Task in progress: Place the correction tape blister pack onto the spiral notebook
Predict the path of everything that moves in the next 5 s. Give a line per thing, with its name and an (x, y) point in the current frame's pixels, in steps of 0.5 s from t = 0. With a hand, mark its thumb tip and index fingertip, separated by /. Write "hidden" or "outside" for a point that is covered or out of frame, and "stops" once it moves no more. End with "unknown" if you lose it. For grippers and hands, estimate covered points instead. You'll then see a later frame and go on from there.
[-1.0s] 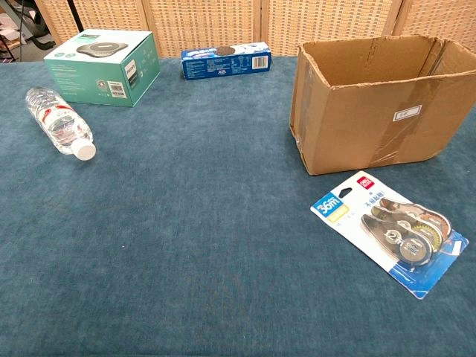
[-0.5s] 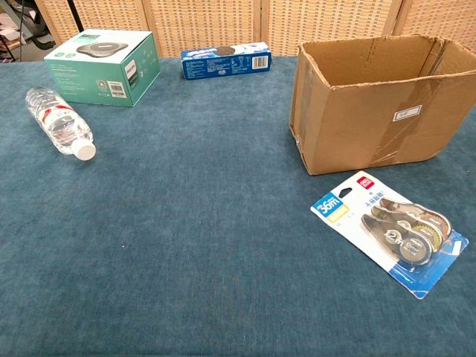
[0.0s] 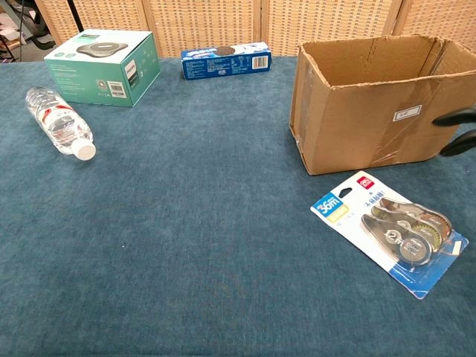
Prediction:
correction tape blister pack: (390, 231) (390, 231) (390, 231) (391, 229) (429, 200) hidden hidden hidden (433, 32) (442, 66) (409, 86)
black and white robot hand: (475, 208)/(441, 153) (475, 237)/(379, 182) (453, 255)/(358, 204) (441, 255)/(359, 212) (475, 222)/(395, 178) outside outside outside (469, 18)/(396, 28) (475, 38)/(417, 53) (475, 4)/(399, 28)

